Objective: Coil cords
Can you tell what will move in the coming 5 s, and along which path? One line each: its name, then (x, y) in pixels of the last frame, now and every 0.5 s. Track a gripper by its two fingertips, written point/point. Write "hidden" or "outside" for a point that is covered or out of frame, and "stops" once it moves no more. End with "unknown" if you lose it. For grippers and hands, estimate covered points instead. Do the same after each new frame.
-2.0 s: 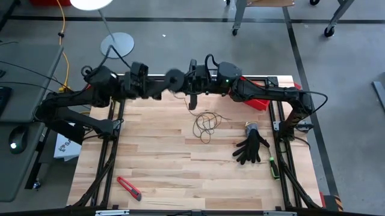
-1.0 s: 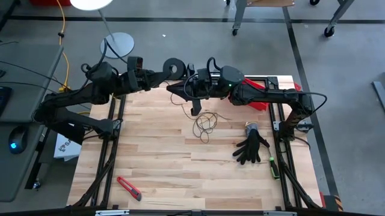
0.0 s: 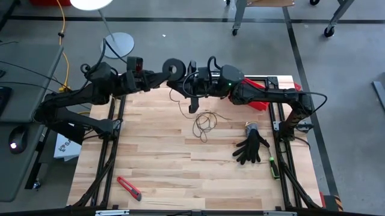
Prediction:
black spool: (174, 70) (174, 71) (174, 70) (171, 67) (174, 80) (173, 93) (168, 85) (167, 75) (167, 64) (166, 54) (168, 50)
robot's left gripper: (170, 74)/(170, 74) (171, 76)/(171, 76) (171, 75)/(171, 75) (167, 71)/(167, 71) (171, 83)/(171, 83) (168, 100)/(168, 100) (163, 87)/(163, 87) (162, 69)/(162, 69) (166, 64)/(166, 64) (164, 61)/(164, 61) (163, 56)/(163, 56)
robot's right gripper: (167, 83)/(167, 83) (167, 84)/(167, 84) (167, 85)/(167, 85) (167, 87)/(167, 87) (167, 85)/(167, 85) (170, 78)/(170, 78) (183, 78)/(183, 78) (182, 86)/(182, 86) (183, 85)/(184, 79) (185, 86)/(186, 79) (185, 84)/(185, 83)

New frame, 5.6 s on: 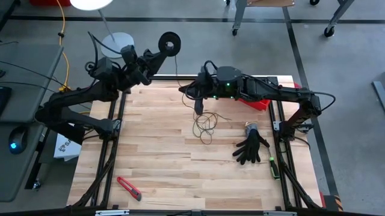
black spool: (170, 44) (174, 51) (178, 57) (180, 67) (178, 80) (167, 93) (161, 85) (163, 66) (171, 61) (170, 53) (170, 52)
robot's left gripper: (169, 51)/(169, 51) (178, 67)/(178, 67) (175, 64)/(175, 64) (177, 68)/(177, 68) (174, 82)/(174, 82) (162, 96)/(162, 96) (156, 89)/(156, 89) (157, 67)/(157, 67) (166, 64)/(166, 64) (166, 57)/(166, 57) (165, 57)/(165, 57)
robot's right gripper: (179, 90)/(179, 90) (172, 84)/(172, 84) (171, 91)/(171, 91) (168, 89)/(168, 89) (167, 83)/(167, 83) (170, 79)/(170, 79) (183, 76)/(183, 76) (188, 81)/(188, 81) (184, 86)/(184, 86) (185, 89)/(185, 85) (182, 90)/(183, 86)

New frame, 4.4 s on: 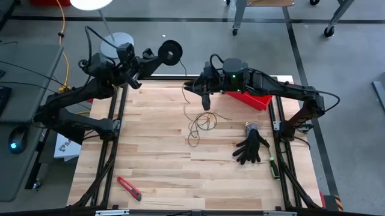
black spool: (170, 53) (170, 52) (170, 52) (171, 53) (175, 56) (179, 61) (182, 65) (177, 65) (163, 58) (162, 62) (158, 53)
robot's left gripper: (166, 58)/(166, 58) (165, 57)/(165, 57) (165, 56)/(165, 56) (166, 57)/(166, 57) (166, 57)/(166, 57) (167, 57)/(167, 57) (176, 70)/(176, 70) (169, 63)/(169, 63) (155, 57)/(155, 57) (157, 65)/(157, 65) (154, 54)/(154, 54)
robot's right gripper: (185, 88)/(185, 85) (183, 89)/(184, 85) (182, 92)/(183, 88) (184, 88)/(185, 85) (181, 90)/(182, 88) (180, 94)/(180, 94) (167, 94)/(167, 94) (168, 101)/(168, 101) (183, 100)/(183, 100) (196, 86)/(196, 86) (197, 87)/(197, 87)

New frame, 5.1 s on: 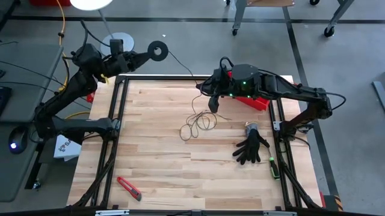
black spool: (158, 51) (154, 42) (158, 41) (161, 42) (161, 46) (165, 53) (169, 56) (172, 57) (168, 58) (164, 61) (169, 66)
robot's left gripper: (153, 53)/(153, 53) (150, 46)/(150, 46) (156, 43)/(156, 43) (157, 46)/(157, 46) (157, 50)/(157, 50) (162, 60)/(162, 60) (162, 59)/(162, 59) (169, 61)/(169, 61) (164, 63)/(164, 63) (158, 70)/(158, 70) (161, 70)/(161, 70)
robot's right gripper: (197, 87)/(197, 87) (195, 90)/(195, 90) (194, 91)/(194, 91) (195, 86)/(196, 84) (191, 73)/(194, 68) (192, 74)/(195, 69) (196, 72)/(199, 66) (191, 73)/(193, 68) (191, 82)/(192, 77) (186, 83)/(187, 78) (192, 89)/(193, 83)

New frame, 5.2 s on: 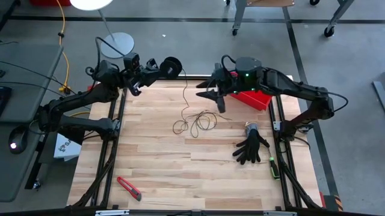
black spool: (171, 68) (169, 68) (168, 56) (171, 61) (171, 60) (170, 58) (171, 56) (171, 55) stops
robot's left gripper: (165, 72)/(165, 72) (169, 68)/(169, 68) (165, 60)/(165, 60) (166, 65)/(166, 65) (166, 63)/(166, 63) (166, 61)/(166, 61) (166, 61)/(166, 61) (167, 58)/(167, 58) stops
robot's right gripper: (197, 94)/(197, 87) (211, 80)/(213, 74) (206, 76)/(208, 70) (184, 83)/(185, 77) (183, 82)/(184, 78) (184, 80)/(184, 77) (184, 80)/(184, 80) (178, 87)/(178, 87) (180, 92)/(180, 91) (180, 83)/(183, 75) (179, 87)/(180, 83)

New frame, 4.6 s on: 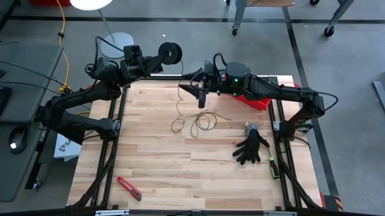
black spool: (170, 53) (170, 53) (170, 52) (180, 66) (176, 73) (172, 80) (168, 86) (169, 71) (169, 55) stops
robot's left gripper: (164, 56)/(164, 56) (164, 56)/(164, 56) (165, 55)/(165, 55) (174, 67)/(174, 67) (175, 74)/(175, 74) (175, 84)/(175, 84) (163, 87)/(163, 87) (159, 69)/(159, 69) (165, 60)/(165, 60) stops
robot's right gripper: (179, 85)/(181, 77) (179, 85)/(180, 83) (179, 86)/(179, 86) (172, 86)/(172, 86) (168, 81)/(168, 81) (170, 71)/(170, 71) (178, 65)/(178, 65) (182, 68)/(182, 68) (181, 78)/(181, 77) (179, 79)/(182, 70) (180, 74)/(182, 68)

